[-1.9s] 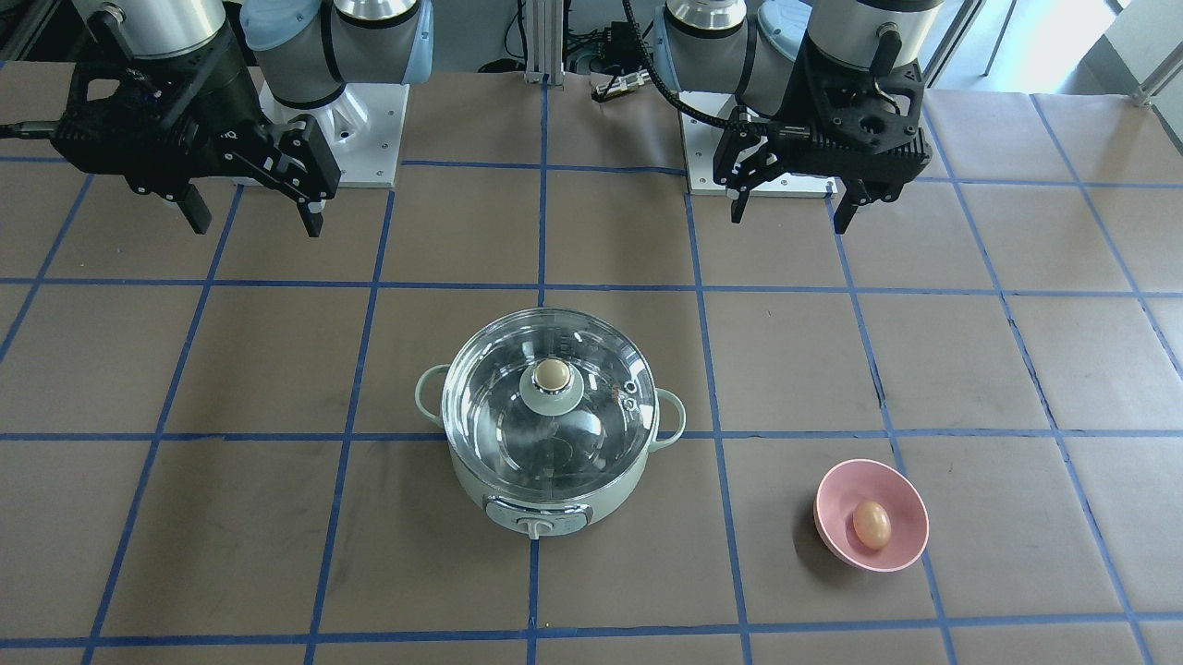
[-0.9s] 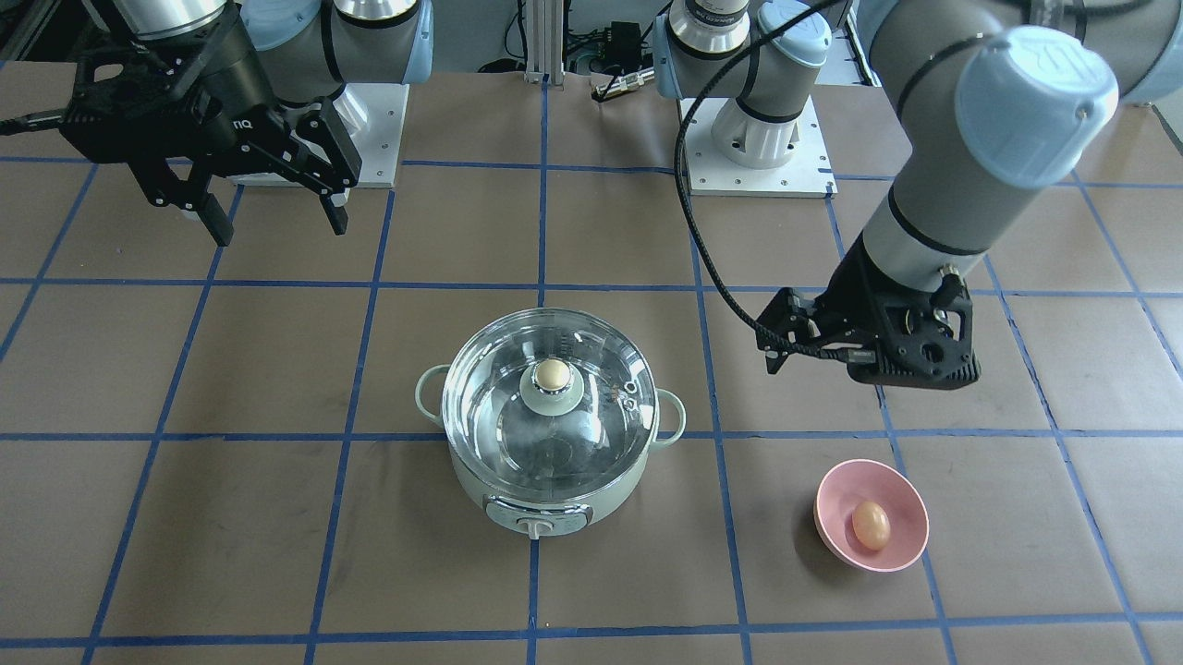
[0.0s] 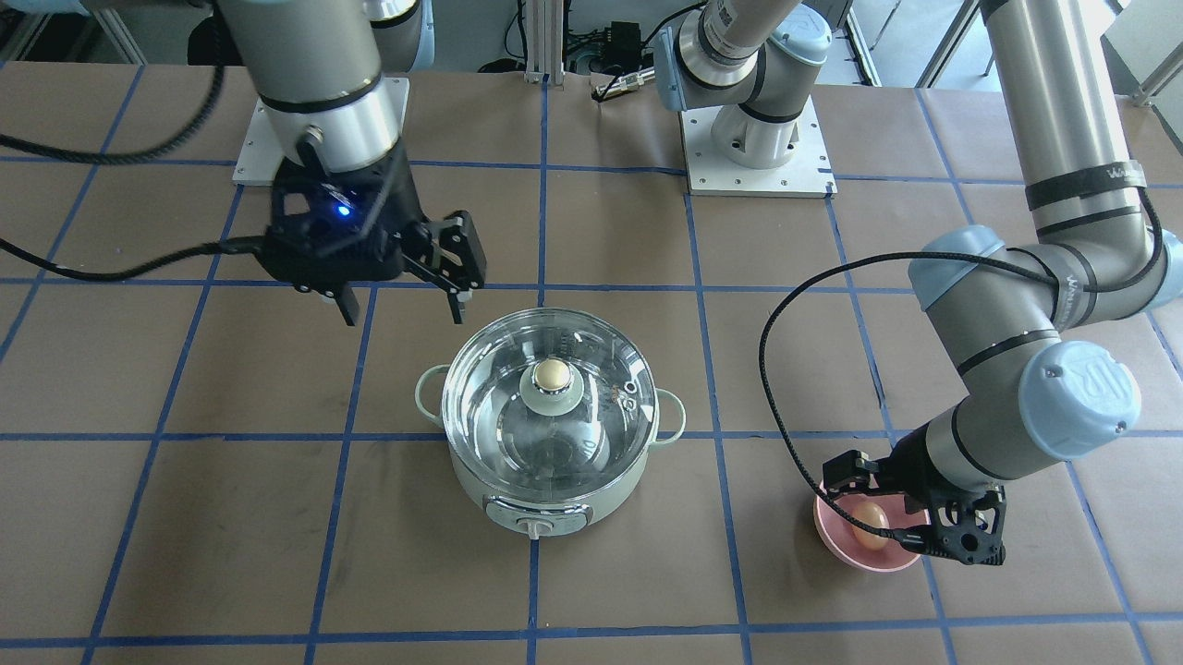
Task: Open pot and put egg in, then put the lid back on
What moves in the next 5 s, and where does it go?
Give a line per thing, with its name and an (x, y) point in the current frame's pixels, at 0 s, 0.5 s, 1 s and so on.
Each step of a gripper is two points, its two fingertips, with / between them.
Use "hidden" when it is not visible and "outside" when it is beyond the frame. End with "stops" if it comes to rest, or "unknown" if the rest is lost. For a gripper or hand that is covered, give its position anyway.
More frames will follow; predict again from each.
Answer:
glass pot lid with knob: (551, 401) (551, 401) (551, 401) (551, 401) (539, 397) (515, 390) (490, 382) (389, 340) (261, 287) (197, 258) (196, 255)
robot's left gripper: (904, 505)/(832, 493) (905, 529)/(836, 515) (904, 520)/(835, 508) (890, 512)/(826, 503) (878, 513)/(831, 507) (862, 513)/(847, 511) (880, 520)/(849, 516) (898, 536)/(839, 527) (886, 544)/(833, 535) (878, 541)/(832, 533) (872, 534)/(838, 528)
robot's right gripper: (453, 322)/(355, 322) (555, 373)/(469, 365) (589, 391)/(508, 379) (589, 395)/(510, 384) (578, 397)/(518, 389) (570, 398)/(527, 392) (541, 373)/(494, 370) (344, 307)/(289, 304) (234, 237)/(174, 236) (219, 228)/(157, 228) (220, 226)/(158, 225)

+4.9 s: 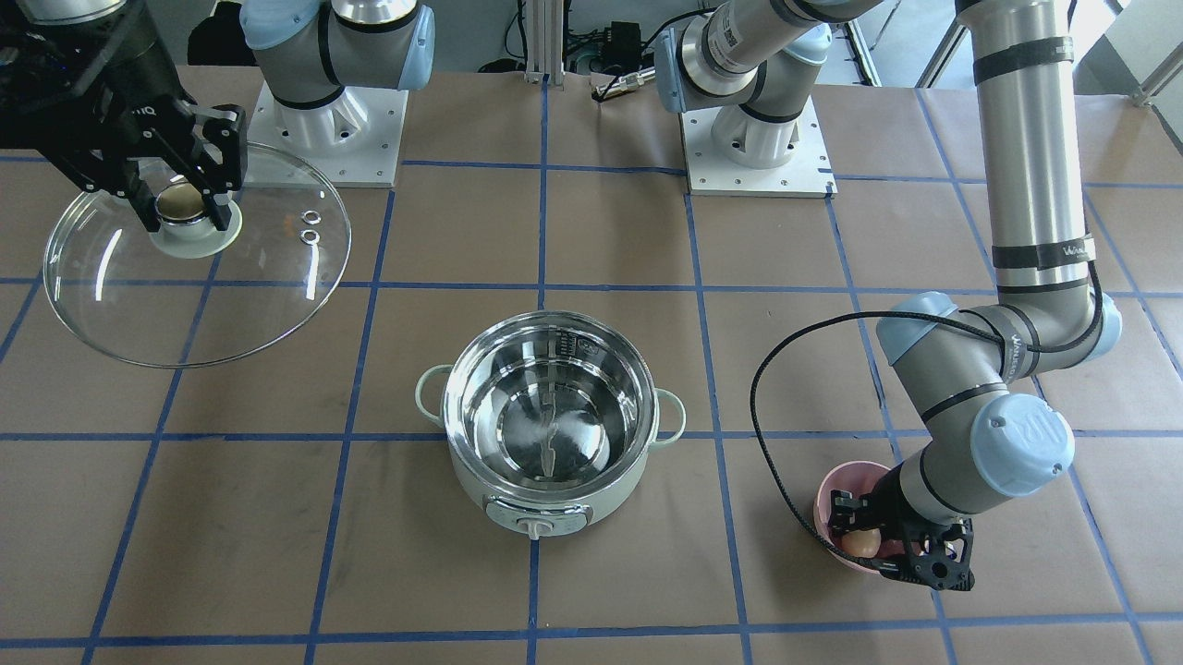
glass pot lid with knob: (196, 255) (196, 255) (196, 255) (195, 255) (194, 255) (193, 255) (193, 255) (195, 256) (225, 269) (341, 316) (457, 363)
brown egg: (861, 541) (813, 501) (765, 460) (677, 429) (575, 416) (554, 425) (550, 430) stops
robot's left gripper: (871, 537)/(837, 531) (882, 512)/(846, 507) (840, 459)/(801, 455) (681, 416)/(640, 414) (588, 407)/(549, 403) (569, 423)/(533, 420) (569, 427)/(530, 423) (588, 397)/(512, 388) (666, 301)/(578, 297) (766, 213)/(670, 209) (803, 196)/(702, 184)
robot's right gripper: (220, 226)/(158, 226) (219, 225)/(157, 225) (220, 225)/(158, 225) (219, 225)/(157, 225) (217, 225)/(155, 225) (216, 225)/(154, 225) (217, 225)/(155, 224) (219, 226)/(157, 226) (222, 234)/(161, 234) (334, 286)/(279, 284) (506, 362)/(457, 360)

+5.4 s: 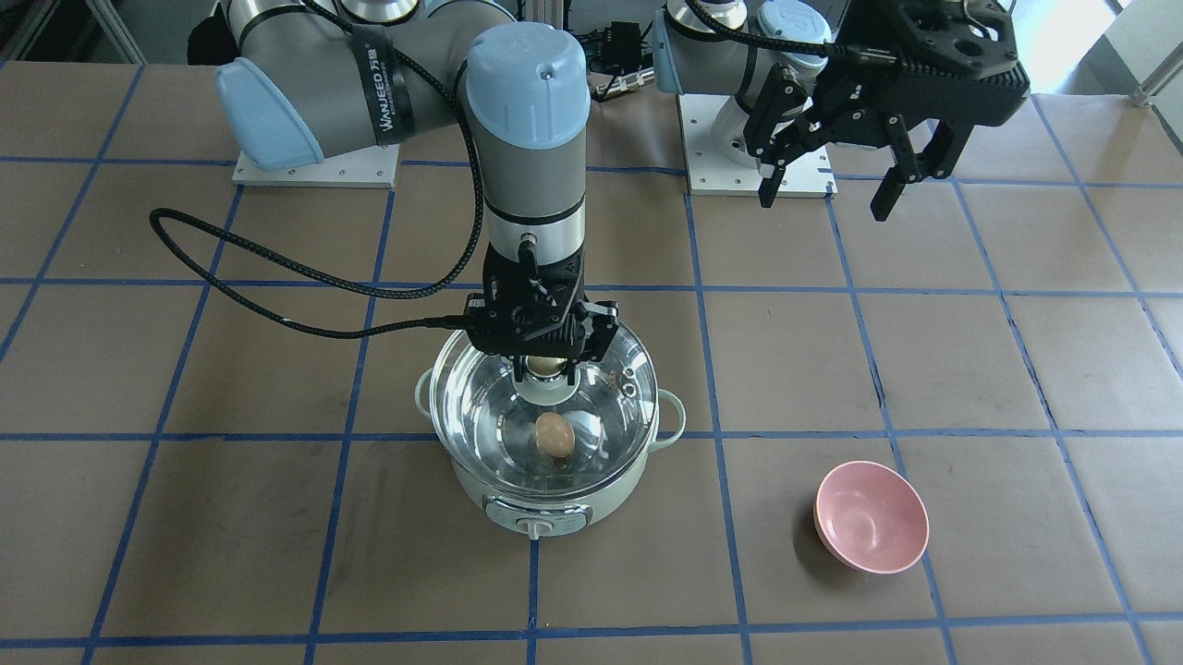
robot's left gripper: (867, 217)/(764, 206) (852, 207)/(753, 195) (847, 215)/(750, 204) (838, 232)/(744, 221) stops
robot's right gripper: (564, 384)/(518, 380) (581, 401)/(537, 397) (579, 405)/(535, 400) (571, 404)/(527, 399) (569, 402)/(526, 398) (567, 402)/(524, 397) (569, 400)/(526, 394) stops

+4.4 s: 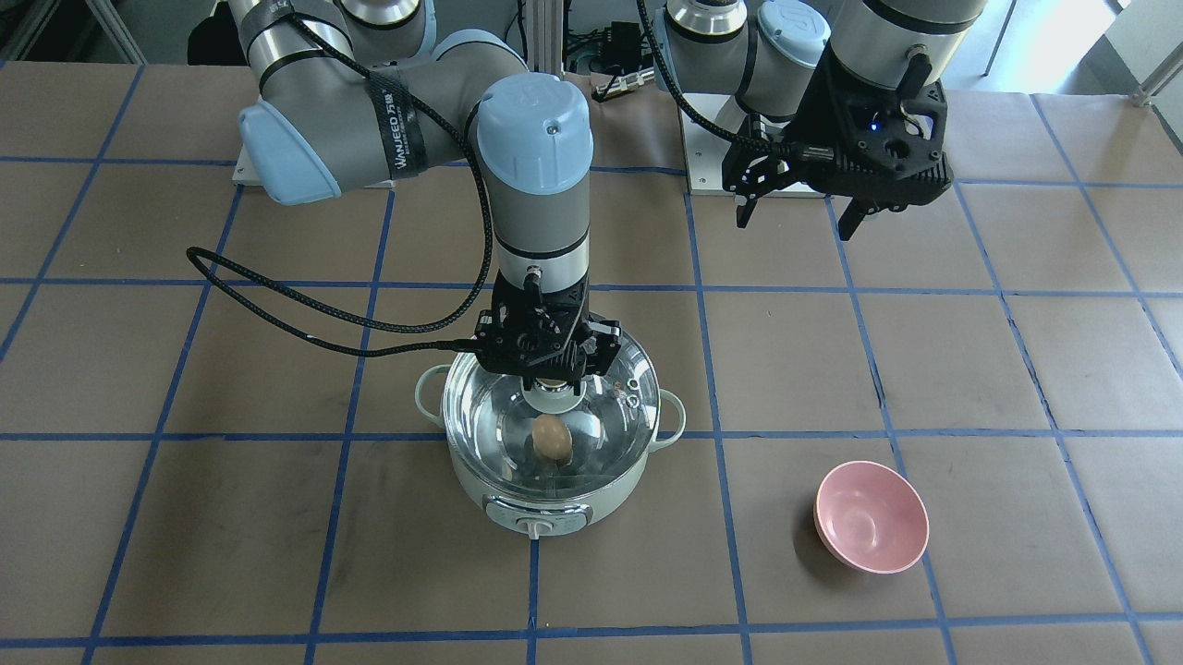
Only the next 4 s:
robot's right gripper: (573, 396)/(529, 391) (574, 395)/(526, 390) (555, 397)/(499, 393) (420, 335)/(351, 336) (350, 244)/(251, 248) (334, 238)/(226, 247) (313, 214)/(201, 222) (310, 200)/(199, 207) (304, 198)/(196, 204)

